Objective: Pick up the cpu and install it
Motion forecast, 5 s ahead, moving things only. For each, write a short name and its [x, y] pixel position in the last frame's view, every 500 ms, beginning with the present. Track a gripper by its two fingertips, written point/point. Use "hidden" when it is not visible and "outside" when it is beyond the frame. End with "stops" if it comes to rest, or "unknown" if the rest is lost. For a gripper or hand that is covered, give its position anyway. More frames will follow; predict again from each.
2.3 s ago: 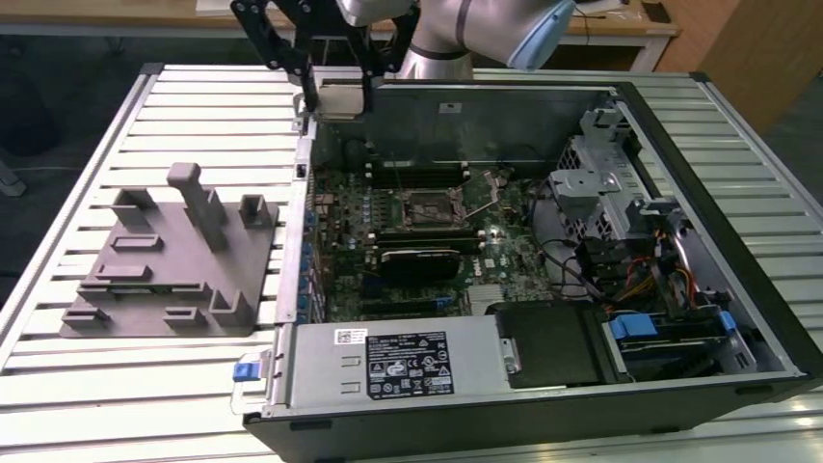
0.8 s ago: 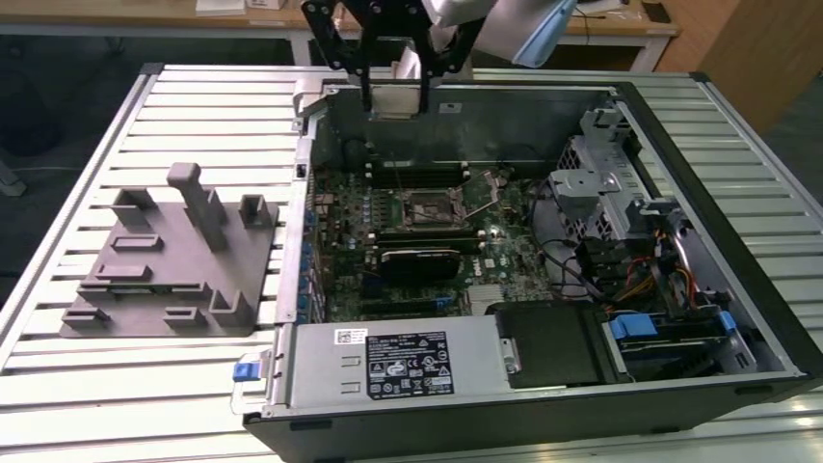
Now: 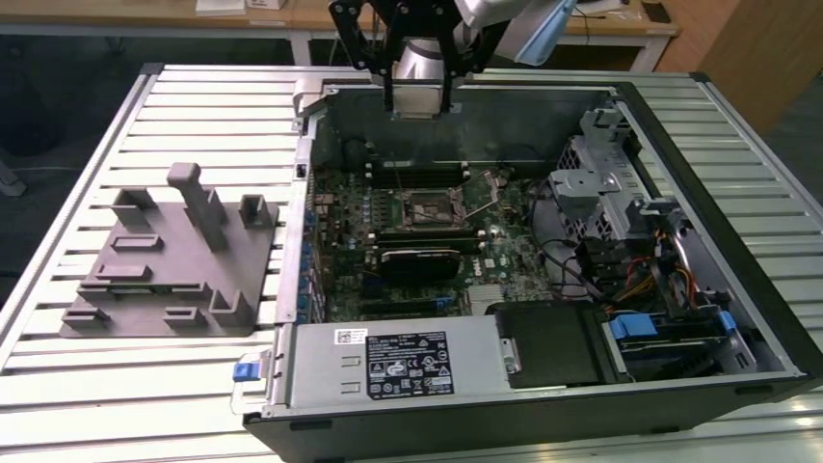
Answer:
silver square CPU: [417, 102] [417, 107] [417, 112] [417, 117] [417, 123] [417, 127] [417, 136] [417, 143] [418, 150] [419, 158] [419, 164]
gripper: [439, 120]/[394, 119] [440, 120]/[395, 119] [440, 123]/[395, 122] [440, 130]/[395, 129] [439, 137]/[396, 136] [439, 144]/[396, 143] [439, 151]/[397, 150] [439, 158]/[398, 157] [439, 164]/[398, 163] [439, 171]/[399, 170] [439, 177]/[400, 176]

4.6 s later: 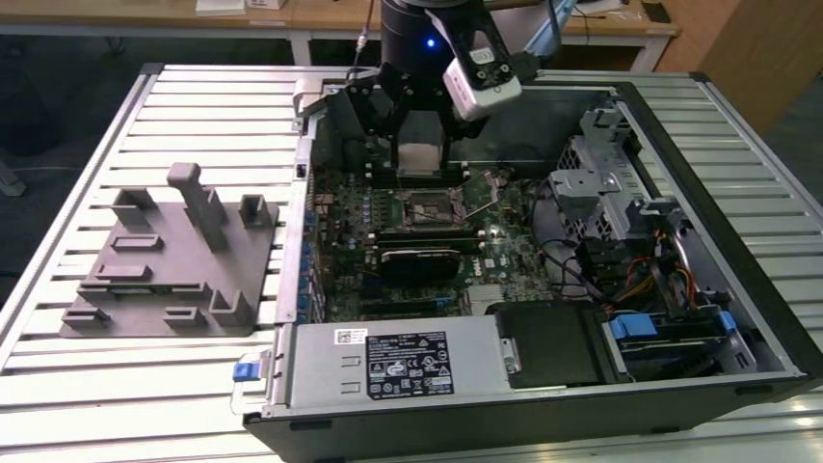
silver square CPU: [419, 159] [419, 165] [420, 171] [420, 176] [422, 183] [423, 187] [426, 190] stops
gripper: [439, 172]/[399, 171] [439, 178]/[400, 177] [440, 184]/[401, 182] [440, 189]/[401, 188] [440, 194]/[402, 193] [440, 200]/[402, 199] [444, 202]/[407, 201] stops

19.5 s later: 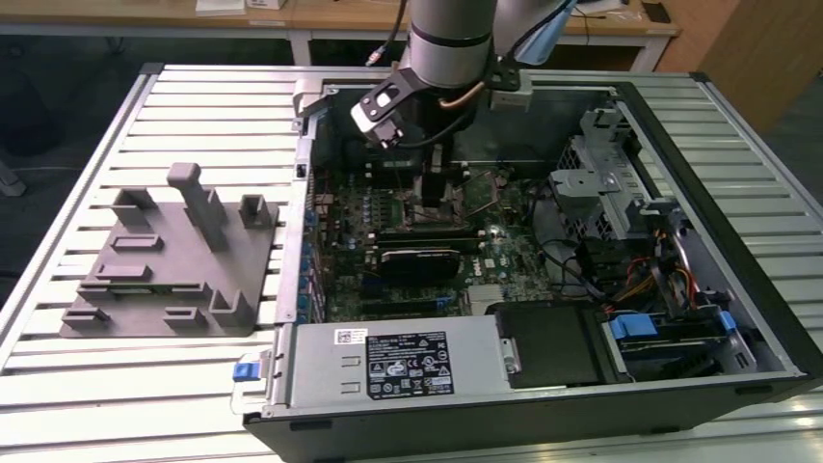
silver square CPU: [432, 186] [433, 188] [433, 190] [434, 191] [435, 193] [436, 195] [437, 197] stops

